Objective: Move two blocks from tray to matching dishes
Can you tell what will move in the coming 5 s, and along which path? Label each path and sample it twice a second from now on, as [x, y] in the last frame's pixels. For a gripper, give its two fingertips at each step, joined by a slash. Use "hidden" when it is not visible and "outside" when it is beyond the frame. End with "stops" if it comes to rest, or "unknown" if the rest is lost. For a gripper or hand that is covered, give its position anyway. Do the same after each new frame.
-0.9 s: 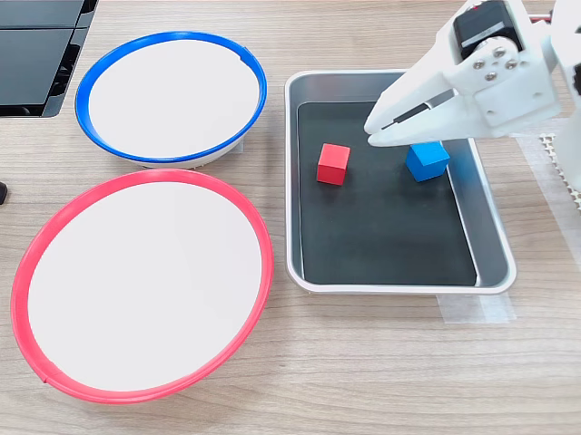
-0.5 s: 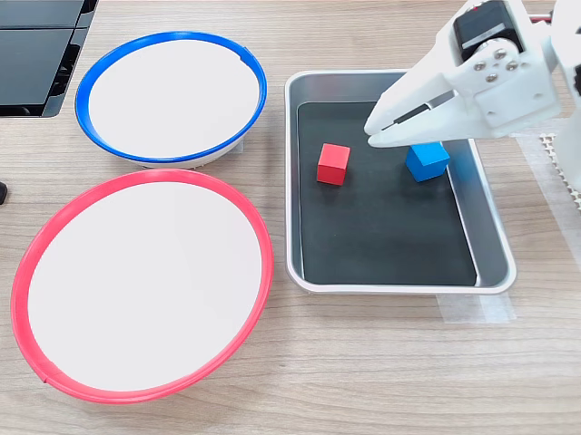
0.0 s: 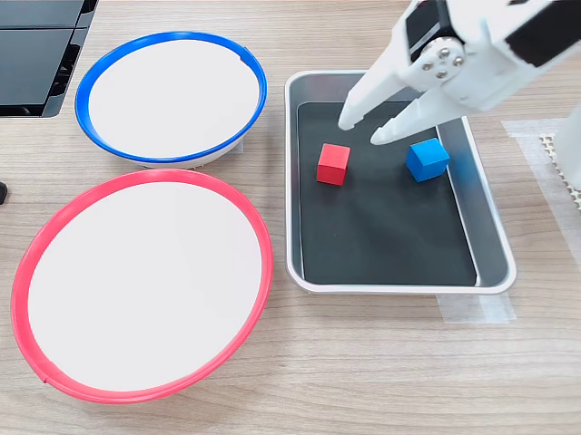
red cube: [333, 164] [333, 164] [349, 177] [350, 174] [332, 178] [216, 262] [147, 313] stops
blue cube: [428, 160] [428, 160] [428, 160] [428, 160] [428, 160] [428, 160] [428, 160] [428, 160] [426, 158] [418, 153] [409, 147]
gripper: [360, 141]/[345, 133] [353, 159]/[325, 151] [361, 148]/[352, 148] [362, 157]/[331, 169] [351, 152]/[348, 154] [158, 276]/[125, 292] [376, 131]/[375, 131] [465, 119]/[468, 141] [422, 120]/[428, 146] [423, 136]/[429, 158] [415, 135]/[416, 138]

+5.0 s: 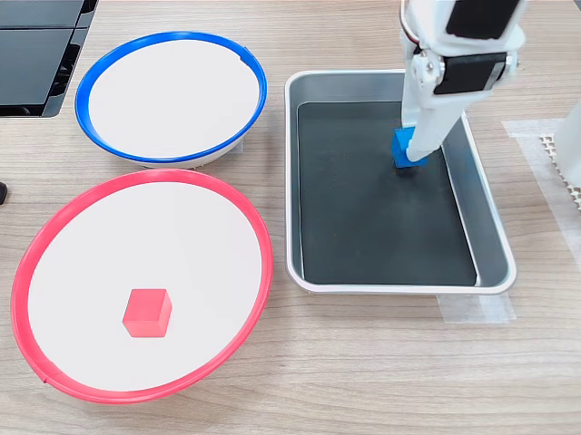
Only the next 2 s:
blue cube: [409, 147] [190, 75] [193, 130] stops
gripper: [415, 135]/[416, 138] [202, 54]/[199, 53] [160, 60]/[151, 55] [276, 63]/[276, 63] [344, 138]/[343, 138]

